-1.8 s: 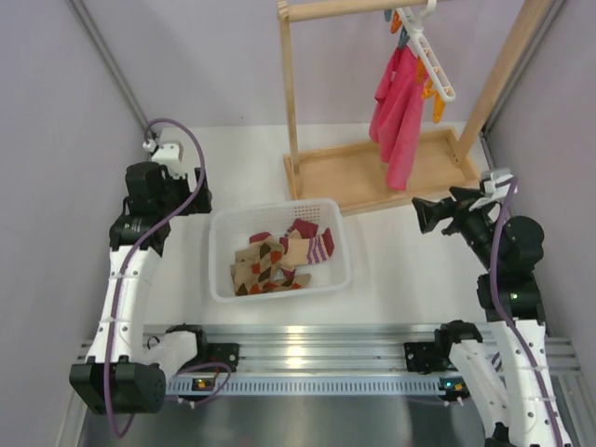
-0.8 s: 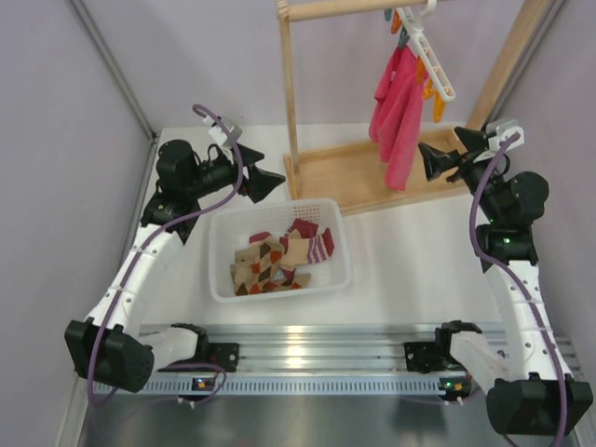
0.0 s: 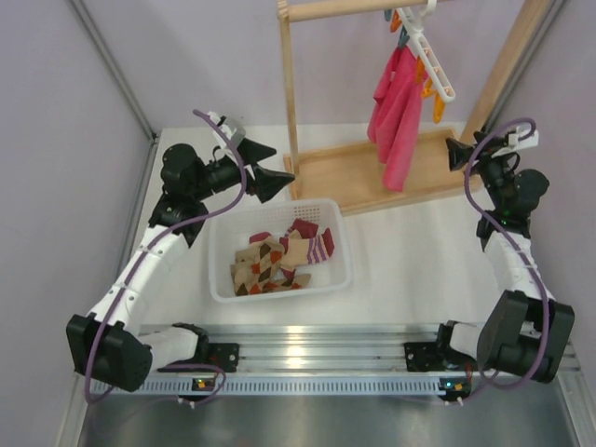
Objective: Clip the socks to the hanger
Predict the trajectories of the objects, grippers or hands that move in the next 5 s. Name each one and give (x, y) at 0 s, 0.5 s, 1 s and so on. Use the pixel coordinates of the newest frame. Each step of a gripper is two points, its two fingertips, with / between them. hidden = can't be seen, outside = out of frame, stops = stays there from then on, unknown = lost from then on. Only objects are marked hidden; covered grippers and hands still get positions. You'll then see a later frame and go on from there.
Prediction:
robot's left gripper: (277, 152)/(294, 175) (287, 153)/(303, 175) (311, 145)/(325, 169) (325, 137)/(339, 160) (364, 92)/(381, 117) (379, 92)/(395, 117) (379, 93)/(395, 117) (390, 77)/(405, 100) (416, 101)/(428, 115) (421, 101)/(431, 110) (424, 94)/(434, 103)
robot's right gripper: (449, 137)/(475, 132) (430, 109)/(453, 96) (414, 107)/(437, 89) (414, 98)/(436, 82) (413, 94)/(421, 88) (413, 127)/(434, 111) (419, 118)/(441, 104) (426, 112)/(429, 110) (419, 111)/(422, 108) (413, 115)/(416, 112) (411, 116)/(414, 113)

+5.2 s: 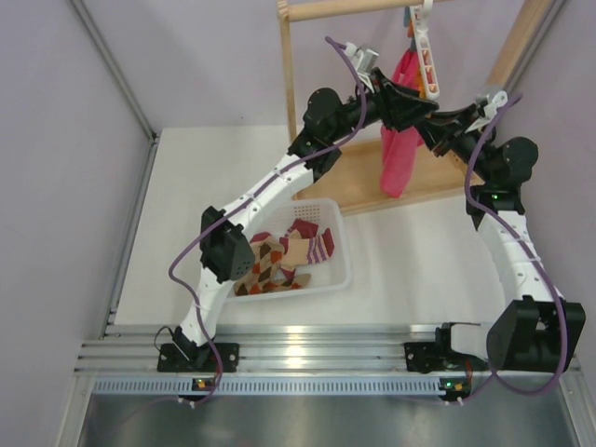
beige sock with purple stripes: (306, 250) (306, 250) (306, 250) (306, 250) (306, 250) (307, 250) (311, 250) (313, 250) (317, 250) (320, 248) (347, 232)
white plastic basket: (279, 250) (279, 250) (279, 250) (279, 250) (279, 250) (280, 251) (286, 251) (290, 252) (294, 251) stops
robot's right gripper: (411, 116)/(414, 113) (411, 120)/(415, 115) (410, 152)/(414, 147) (348, 225)/(351, 215) (325, 234)/(324, 222) (327, 253)/(322, 241) (333, 257)/(326, 245) (335, 257)/(328, 246) (336, 252)/(335, 251) (345, 235)/(345, 235) (365, 222)/(365, 222)

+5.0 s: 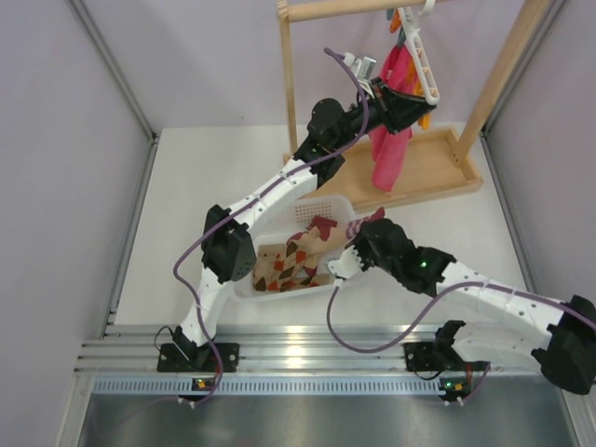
beige sock with purple stripes: (346, 233) (366, 217) (370, 217) (347, 244) (335, 259) stops
robot's left gripper: (430, 101)/(432, 102) (428, 101)/(430, 103) (427, 102)/(428, 103) (418, 104)/(420, 105) (411, 102)/(413, 104) stops
robot's right gripper: (364, 223)/(363, 223) (394, 191)/(394, 190) (396, 179)/(395, 179) (353, 227)/(353, 226) (333, 234)/(329, 214) (379, 217)/(378, 195) (351, 208)/(360, 191) (323, 229)/(333, 215) (318, 230)/(330, 219) (310, 232)/(321, 222) (321, 241)/(322, 240)

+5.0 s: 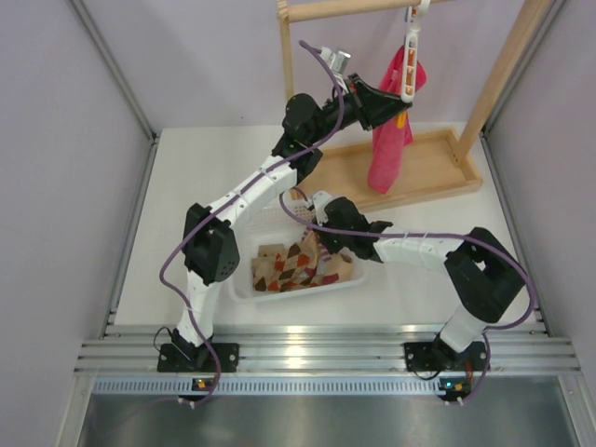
beige sock with purple stripes: (332, 261) (360, 231) (383, 204) (397, 184) (399, 170) (401, 168) (405, 163) (408, 160) (408, 159) (396, 165) (390, 164)
robot's left gripper: (409, 101)/(410, 102) (409, 100)/(410, 102) (407, 101)/(408, 103) (406, 103)/(407, 104) (406, 103)/(406, 104) (406, 104)/(406, 105) (406, 105)/(407, 106) (406, 105)/(407, 106) (408, 108)/(409, 115) (405, 109)/(406, 111) (397, 112)/(398, 114)
robot's right gripper: (321, 240)/(322, 239) (346, 197)/(347, 196) (392, 181)/(393, 180) (392, 161)/(392, 161) (397, 147)/(397, 147) (400, 143)/(400, 142) (404, 135)/(404, 135) (405, 131)/(405, 131) (406, 129)/(406, 129) (403, 141)/(410, 128) (420, 124)/(430, 109)

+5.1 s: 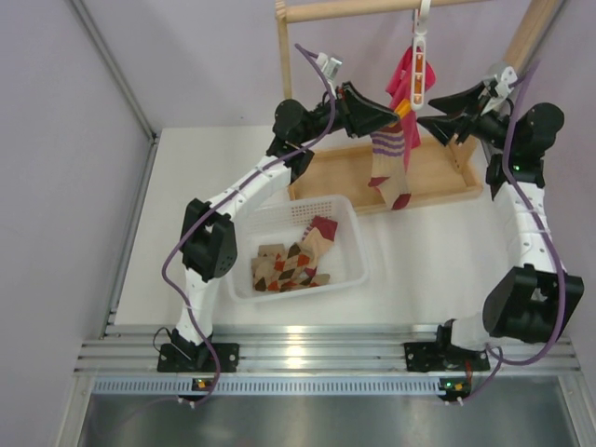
beige sock with purple stripes: (389, 163) (387, 163) (387, 163) (387, 163) (385, 163) (387, 163) (390, 163) (386, 160) (382, 162) (372, 160) (369, 157)
white hanger with clips: (419, 55) (419, 56) (417, 56) (417, 56) (416, 56) (416, 55) (414, 54) (415, 52) (409, 52) (405, 50) (404, 53)
robot's left gripper: (397, 114)/(398, 116) (397, 114)/(398, 116) (395, 114)/(395, 116) (394, 114)/(395, 116) (394, 114)/(395, 116) (394, 114)/(394, 116) (390, 111)/(391, 115) (373, 97)/(376, 106) (390, 129)/(395, 141) (391, 112)/(404, 125) (382, 98)/(397, 108)
robot's right gripper: (417, 117)/(428, 102) (411, 99)/(427, 72) (406, 101)/(417, 78) (403, 100)/(412, 80) (399, 99)/(407, 77) (402, 90)/(406, 80) (402, 89)/(405, 81) (403, 86)/(405, 81) (397, 82)/(400, 79) (387, 78)/(393, 77) (386, 86)/(391, 87)

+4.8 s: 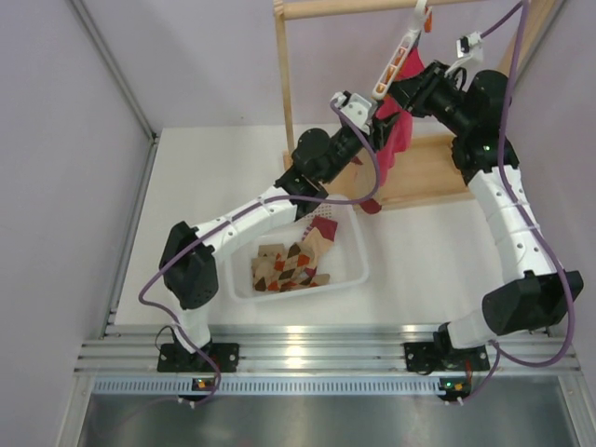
beige sock with purple stripes: (368, 162) (370, 151) (367, 147) (373, 154) (371, 161) (366, 157) (362, 151) (360, 150) (352, 142) (354, 132) (355, 138)
robot's left gripper: (384, 102)/(399, 113) (373, 112)/(385, 122) (385, 113)/(393, 123) (354, 90)/(359, 96) (400, 159)/(402, 165) (399, 103)/(406, 113) (385, 95)/(397, 110) (379, 100)/(391, 114) (366, 89)/(380, 103) (375, 80)/(388, 93) (380, 82)/(387, 89)

